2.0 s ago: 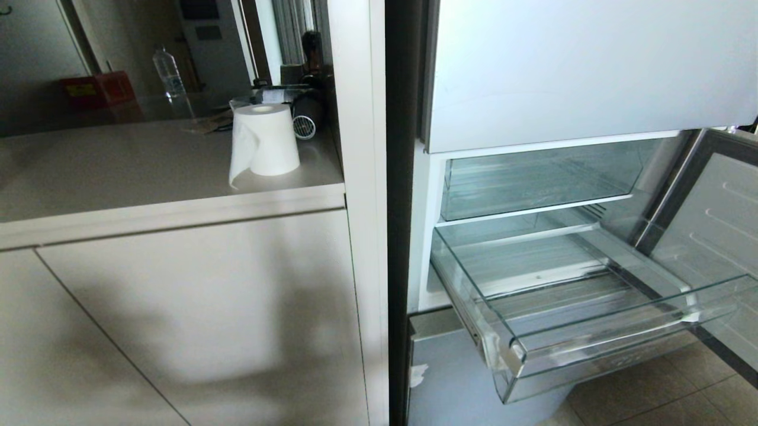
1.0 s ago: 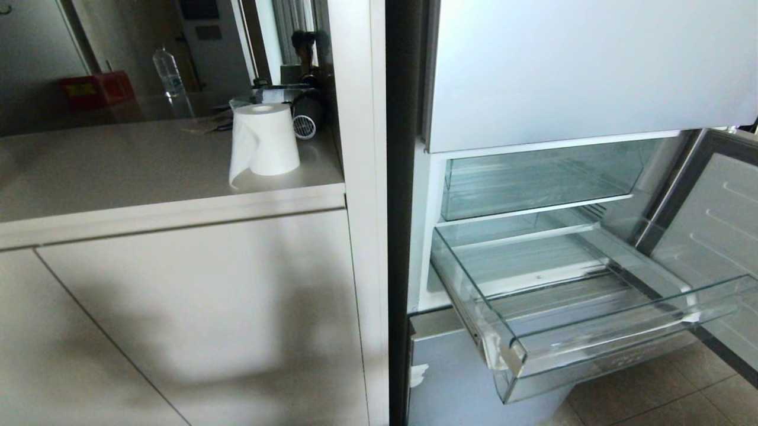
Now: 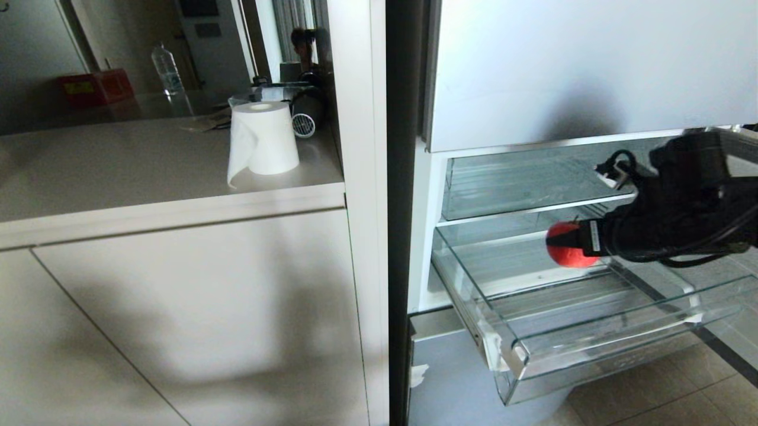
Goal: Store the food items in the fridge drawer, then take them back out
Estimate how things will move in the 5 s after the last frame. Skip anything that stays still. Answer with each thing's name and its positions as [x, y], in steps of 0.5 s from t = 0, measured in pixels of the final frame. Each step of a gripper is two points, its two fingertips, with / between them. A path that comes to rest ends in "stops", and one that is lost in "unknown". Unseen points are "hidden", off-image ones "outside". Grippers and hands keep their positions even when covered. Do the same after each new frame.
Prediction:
red apple: [572, 245] [553, 277] [564, 307] [571, 317] [569, 317] [563, 318] [566, 322] [550, 318] [461, 307] [364, 312] [333, 318]
clear plastic fridge drawer: [573, 298] [573, 298] [573, 298] [573, 298] [573, 298] [573, 298] [573, 298] [556, 294] [464, 278] [374, 273] [346, 276]
silver fridge door: [718, 243] [718, 243] [718, 243] [718, 243] [718, 243] [718, 243] [718, 243] [710, 242] [664, 236] [603, 225] [577, 218]
right gripper: [546, 241]/[570, 228] [529, 265]/[556, 251] [542, 261]/[570, 247] [633, 255]/[659, 247] outside outside outside outside outside outside outside

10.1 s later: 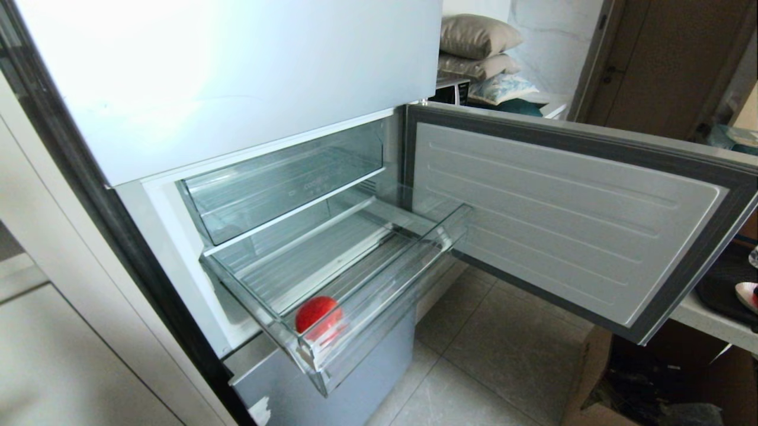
red apple: [320, 321] [320, 321] [320, 321] [320, 321] [320, 321] [320, 321] [320, 321] [320, 321] [329, 319] [380, 314] [467, 317]
orange tangerine with green stem: [757, 293] hidden hidden [744, 388] hidden [750, 425] hidden hidden hidden hidden hidden
clear plastic fridge drawer: [335, 277] [335, 277] [335, 277] [335, 277] [335, 277] [335, 277] [335, 277] [335, 277] [346, 276] [406, 275] [511, 286]
silver fridge door: [567, 215] [567, 215] [567, 215] [567, 215] [567, 215] [567, 215] [567, 215] [567, 215] [579, 218] [625, 228] [686, 238]

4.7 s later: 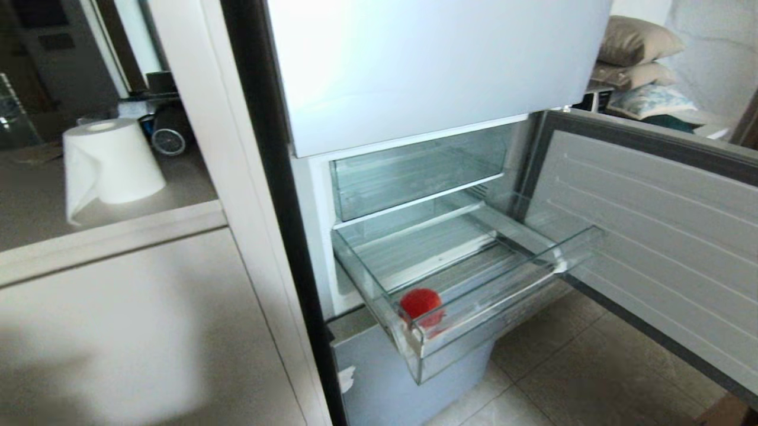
red apple: [422, 310] [506, 323] [514, 326] stops
orange tangerine with green stem: hidden hidden hidden [721, 323] [664, 296] [592, 262] [573, 276] [566, 299] stops
clear plastic fridge drawer: [455, 276] [560, 295] [570, 297] stops
silver fridge door: [660, 235] [710, 241] [715, 242] stops
right gripper: outside outside outside [693, 324]/[726, 306] [639, 297]/[669, 281] [571, 264]/[598, 249] [555, 256]/[584, 244] [556, 256]/[588, 247] [642, 284]/[654, 282] [643, 319]/[653, 317] [644, 354]/[653, 351]

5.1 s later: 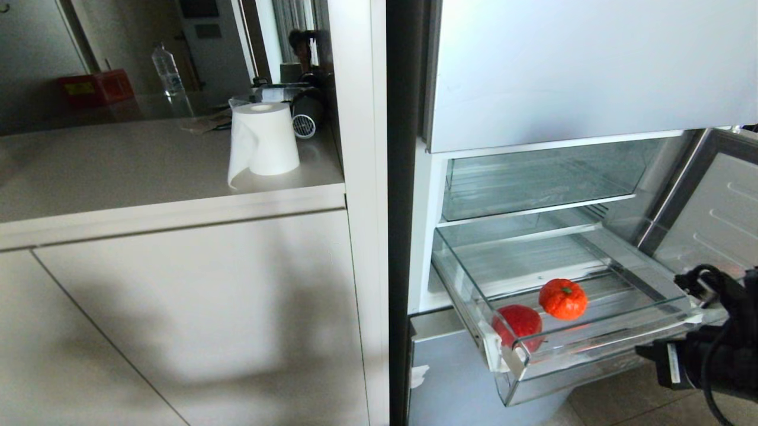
red apple: [518, 328] [481, 279] [461, 251] [457, 246] [457, 246] [457, 246] [457, 246] [396, 249] [313, 253] [286, 256] [278, 259]
orange tangerine with green stem: [564, 299] [524, 259] [502, 236] [499, 232] [499, 232] [499, 232] [499, 232] [437, 231] [353, 230] [325, 230] [318, 231]
clear plastic fridge drawer: [573, 298] [547, 267] [530, 248] [526, 244] [526, 244] [526, 244] [526, 244] [457, 240] [364, 236] [334, 236] [326, 237]
silver fridge door: [718, 243] [718, 243] [718, 243] [718, 243] [718, 243] [718, 243] [718, 243] [677, 236] [621, 228] [602, 225] [597, 223]
right gripper: [635, 349]/[643, 347] [577, 287]/[585, 285] [583, 278]/[590, 276] [616, 298]/[623, 296] outside outside outside outside outside outside outside

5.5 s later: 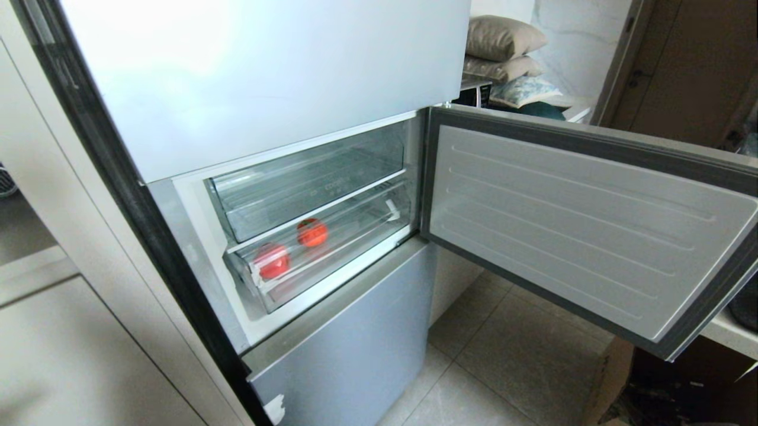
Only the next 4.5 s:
silver fridge door: [592, 221] [591, 228] [590, 235] [586, 245] [565, 265] [520, 273] [474, 275] [434, 275] [334, 244] [311, 234]
right gripper: outside outside outside outside outside outside [547, 236]/[554, 231] [467, 221]/[474, 216] [383, 216]/[389, 212] [418, 219]/[426, 214]

